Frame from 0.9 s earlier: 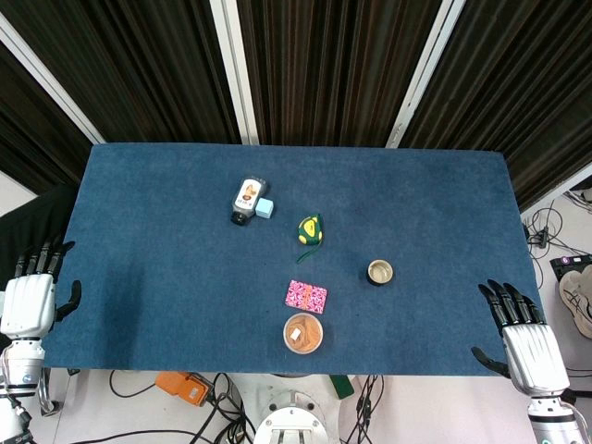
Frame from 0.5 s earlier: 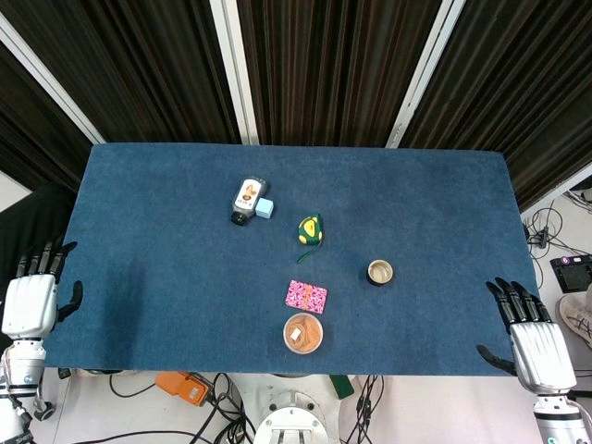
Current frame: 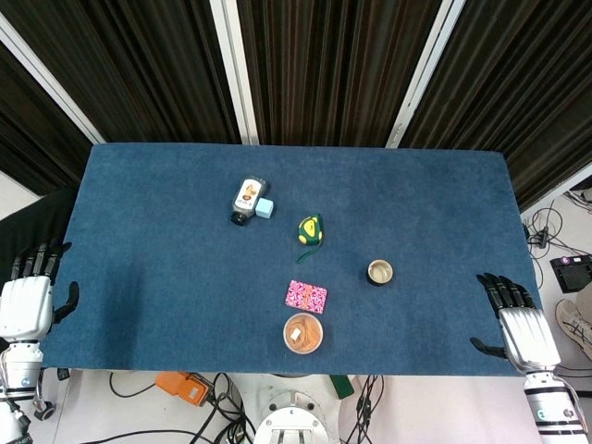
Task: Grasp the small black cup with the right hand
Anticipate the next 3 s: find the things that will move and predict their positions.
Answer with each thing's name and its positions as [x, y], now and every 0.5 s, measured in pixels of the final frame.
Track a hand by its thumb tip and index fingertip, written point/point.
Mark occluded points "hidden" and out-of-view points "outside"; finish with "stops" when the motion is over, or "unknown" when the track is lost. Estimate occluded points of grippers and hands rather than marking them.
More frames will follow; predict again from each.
small black cup: [379, 273] [379, 273] [379, 273] [378, 271] [377, 270] [379, 265] [394, 223]
right robot hand: [472, 339]/[477, 276] [423, 298]/[420, 240] [389, 293]/[382, 247] [379, 286]/[373, 253] [372, 284]/[366, 256] [372, 278]/[368, 253] [383, 237]/[379, 214]

